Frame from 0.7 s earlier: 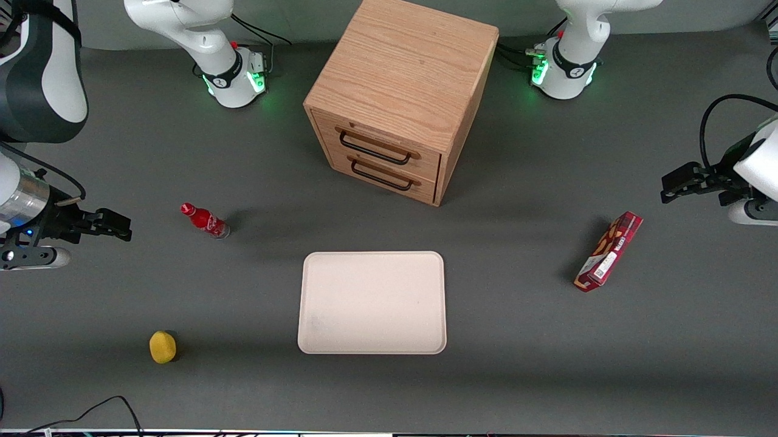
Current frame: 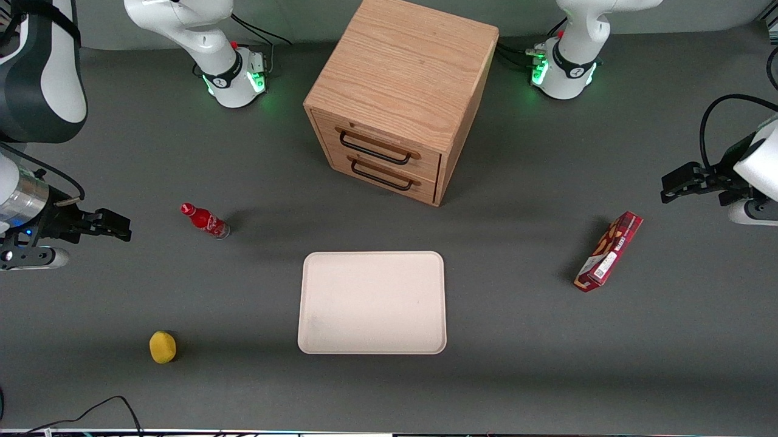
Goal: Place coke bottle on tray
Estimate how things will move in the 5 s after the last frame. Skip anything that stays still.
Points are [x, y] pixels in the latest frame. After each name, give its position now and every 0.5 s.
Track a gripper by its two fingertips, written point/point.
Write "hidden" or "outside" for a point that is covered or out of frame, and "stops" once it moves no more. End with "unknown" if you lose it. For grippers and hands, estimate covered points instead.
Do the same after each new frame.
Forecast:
red coke bottle: [207, 221] [207, 221] [207, 221] [207, 221] [207, 221] [207, 221] [208, 222] [217, 232] [238, 254] [289, 290] [307, 310]
gripper: [82, 239]/[129, 237] [89, 237]/[134, 235] [125, 228]/[166, 225] [157, 224]/[192, 221] [169, 216]/[199, 214] [178, 212]/[201, 210] [186, 212]/[197, 211] [182, 213]/[194, 212] [211, 246]/[224, 245] [261, 283]/[274, 281] [288, 308]/[300, 306]

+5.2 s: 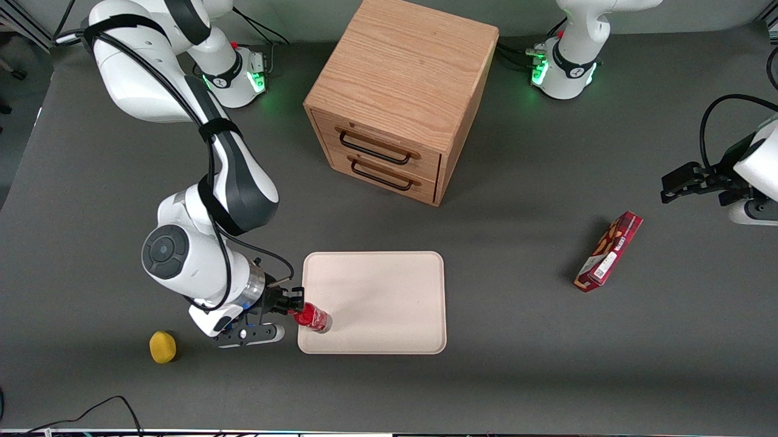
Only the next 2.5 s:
gripper: [288, 310]/[300, 308] [290, 311]/[302, 309] [278, 315]/[307, 312] [254, 305]/[293, 301] [217, 274]/[259, 271] [179, 248]/[222, 246]

